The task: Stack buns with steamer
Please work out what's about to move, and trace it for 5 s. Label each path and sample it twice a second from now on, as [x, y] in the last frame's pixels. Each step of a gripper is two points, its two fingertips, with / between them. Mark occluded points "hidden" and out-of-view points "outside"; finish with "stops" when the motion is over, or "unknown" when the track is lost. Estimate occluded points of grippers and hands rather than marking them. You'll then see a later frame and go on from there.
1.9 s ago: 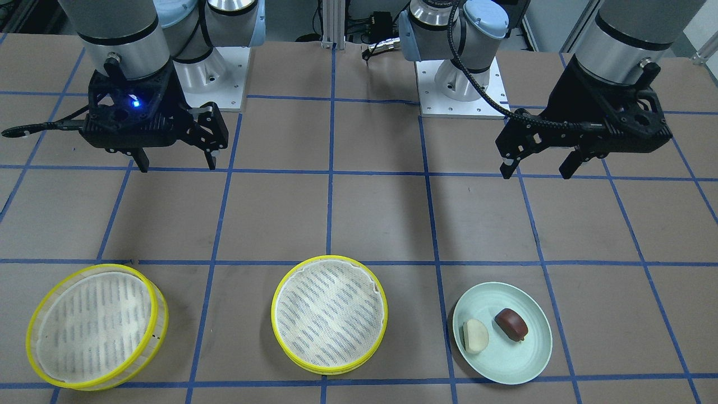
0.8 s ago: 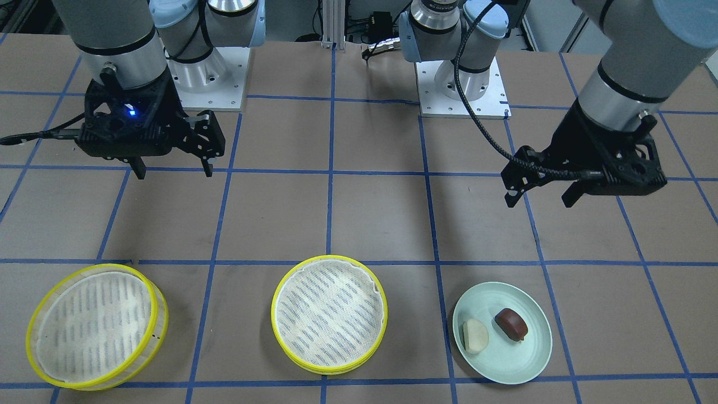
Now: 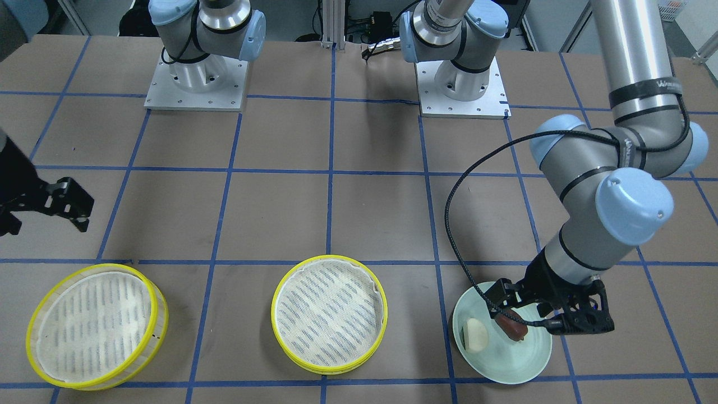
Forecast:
white bun: [476, 334] hidden hidden hidden [399, 337] hidden hidden [348, 305] [348, 305] hidden hidden
yellow-rimmed steamer tray: [96, 325] [96, 325] [96, 325] [96, 325] [96, 325] [94, 326] [91, 322] [91, 316] [133, 307] [220, 300] [306, 293]
robot's left gripper: [523, 325]/[483, 326] [497, 332]/[472, 333] [485, 339]/[482, 339] [496, 351]/[494, 351] [422, 337]/[421, 338] [369, 313]/[367, 313] [381, 302]/[353, 307] [431, 310]/[390, 319] [528, 314]/[486, 324] [542, 310]/[506, 328] [531, 311]/[500, 331]
robot's right gripper: [54, 247]/outside [24, 294]/outside [39, 314]/outside [48, 326]/[5, 329] [49, 326]/[18, 328] [45, 326]/[27, 327] [38, 326]/[33, 326] [31, 321]/[26, 321] [67, 308]/[62, 309] [164, 299]/[158, 299] [245, 284]/[240, 283]

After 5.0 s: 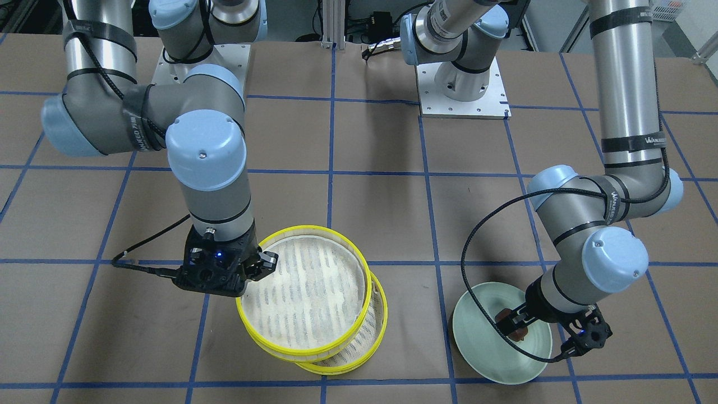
brown bun: [512, 324] [515, 323] [529, 327] [538, 328] [526, 315] [515, 303] [502, 298] [487, 292] [471, 287] [453, 281] [434, 274]
yellow-rimmed steamer tray: [305, 293] [322, 297] [326, 301] stops
robot's left gripper: [531, 311]/[500, 331] [523, 315]/[501, 329] [523, 325]/[518, 328] [540, 326]/[536, 329] [540, 311]/[536, 313] [513, 299]/[509, 300] [499, 293]/[495, 295] [494, 291]/[490, 293] [471, 283]/[466, 285] [449, 273]/[445, 275] [426, 271]/[423, 274]
robot's right gripper: [244, 284]/[239, 283] [264, 287]/[259, 286] [268, 294]/[263, 293] [269, 295]/[265, 294] [276, 293]/[272, 293] [277, 293]/[272, 292] [274, 293]/[270, 293] [272, 293]/[268, 292] [275, 293]/[268, 292] [289, 296]/[252, 290] [248, 252]/[196, 246]

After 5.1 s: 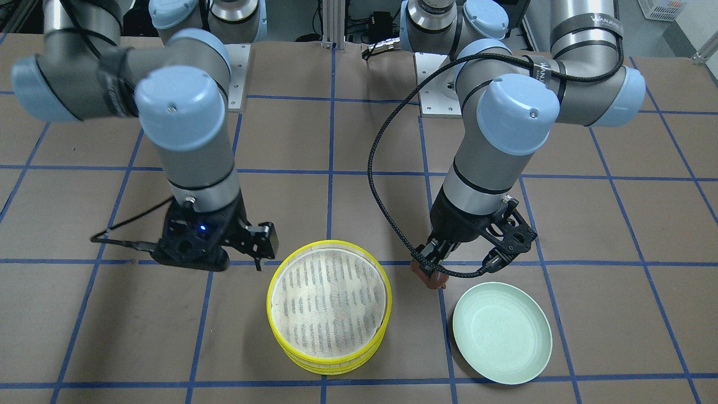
brown bun: [430, 273] [396, 276] [362, 280] [342, 286] [336, 290] stops
robot's left gripper: [421, 272]/[418, 275] [392, 282]/[390, 285] [354, 277]/[351, 280] [361, 264]/[337, 285] [369, 260]/[336, 283] [422, 261]/[381, 276] [505, 235]/[456, 246] [539, 217]/[491, 229] [532, 194]/[482, 199] [536, 188]/[485, 193] [535, 188]/[485, 194]
robot's right gripper: [232, 228]/[177, 222] [207, 155]/[147, 155] [203, 158]/[143, 158] [210, 162]/[151, 164] stops

